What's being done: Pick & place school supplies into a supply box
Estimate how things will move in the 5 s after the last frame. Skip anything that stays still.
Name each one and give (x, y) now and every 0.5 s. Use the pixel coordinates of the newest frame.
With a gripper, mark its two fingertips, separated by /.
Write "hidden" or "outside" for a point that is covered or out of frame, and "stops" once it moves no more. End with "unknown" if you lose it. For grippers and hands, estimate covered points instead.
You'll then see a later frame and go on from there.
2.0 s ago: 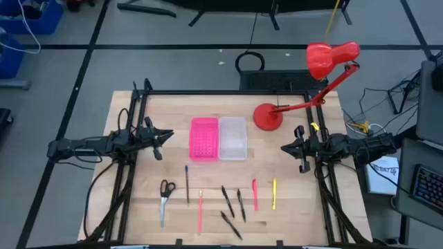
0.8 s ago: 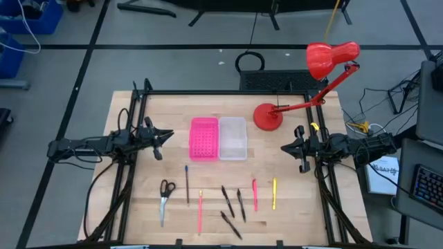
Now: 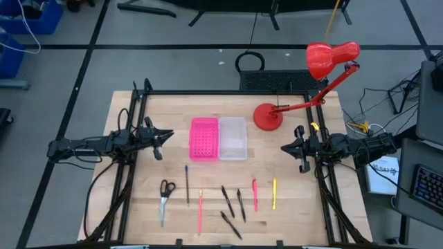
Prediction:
robot's left gripper: (173, 131)/(174, 133) (173, 131)/(174, 133) (173, 131)/(174, 133) (173, 131)/(174, 133) (173, 131)/(174, 133) (173, 131)/(174, 133) (174, 131)/(174, 133) (175, 132)/(176, 134) (171, 159)/(173, 160) (161, 185)/(164, 186) (162, 187)/(171, 189)

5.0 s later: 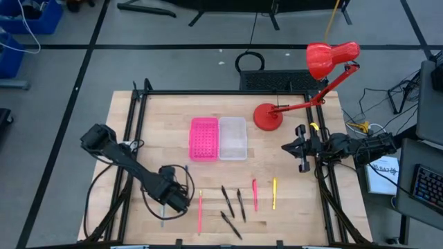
black-handled scissors: (165, 199) (165, 199) (165, 199) (165, 196) (165, 196) (177, 181) (192, 163) (207, 145) (235, 124) (236, 126) (232, 131)
robot's left gripper: (162, 187)/(171, 189) (162, 188)/(170, 189) (165, 184)/(172, 186) (167, 184)/(174, 183) (165, 183)/(172, 183) (167, 182)/(169, 182) (170, 176)/(173, 176) (200, 143)/(201, 143) (244, 112)/(245, 112) (235, 119)/(236, 119) (235, 121)/(236, 121)

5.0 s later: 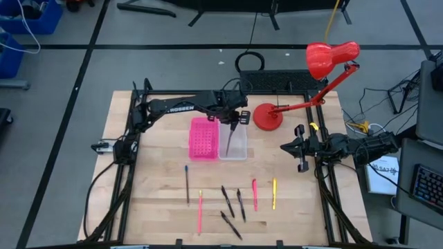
robot's left gripper: (235, 121)/(236, 121) (233, 125)/(235, 125) (233, 126)/(234, 126) (232, 127)/(235, 128) (235, 127)/(240, 130) (212, 101)/(212, 102) (188, 111)/(188, 111) (188, 132)/(188, 133) (183, 143)/(183, 144) (182, 143)/(182, 143) (180, 137)/(180, 138)
robot's right gripper: (279, 148)/(279, 148) (279, 148)/(279, 148) (279, 148)/(279, 148) (279, 148)/(279, 148) (279, 148)/(279, 148) (279, 148)/(279, 148) (280, 146)/(280, 146) (279, 147)/(279, 147) (276, 148)/(276, 148) (274, 138)/(274, 138) (277, 165)/(277, 165)

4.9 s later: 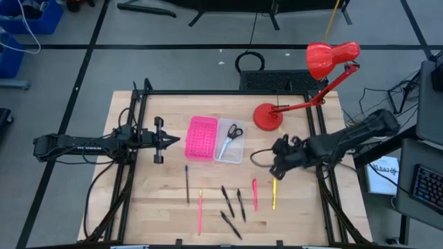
yellow highlighter: (274, 194) hidden hidden hidden hidden hidden (263, 184) (237, 157) (229, 139) (228, 138) (230, 141)
robot's right gripper: (277, 159)/(277, 159) (272, 187)/(272, 187) (272, 193)/(276, 192) (271, 194)/(279, 192) (274, 193)/(279, 192) (277, 193)/(278, 192) (266, 189)/(267, 189) (231, 149)/(231, 149) (225, 137)/(225, 137) (225, 137)/(226, 137) (228, 140)/(229, 140)

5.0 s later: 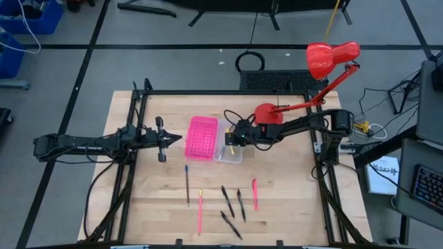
pink highlighter: (255, 194) (255, 194) (255, 194) hidden hidden hidden hidden hidden (255, 194) (255, 194) (248, 179)
robot's right gripper: (228, 140)/(229, 140) (224, 134)/(225, 134) (260, 164)/(260, 164) (268, 195)/(268, 195) (261, 200)/(261, 200) (256, 196)/(256, 196) (254, 197)/(254, 197) (253, 195)/(260, 193) (256, 197)/(263, 194) (256, 198)/(257, 198) (250, 192)/(251, 191)

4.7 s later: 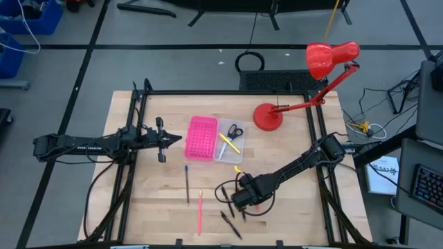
pink highlighter: (255, 194) (243, 169) (230, 143) (222, 137) (223, 138) (224, 139) (227, 140) (231, 141) (234, 141) stops
robot's right gripper: (255, 198)/(256, 198) (245, 180)/(246, 180) (227, 137)/(228, 137) (221, 139)/(222, 138) (221, 137)/(222, 137) (222, 138)/(223, 138) (226, 138)/(227, 138) (236, 137)/(237, 137) (234, 138)/(237, 137) (232, 132)/(235, 132) (238, 133)/(239, 132)

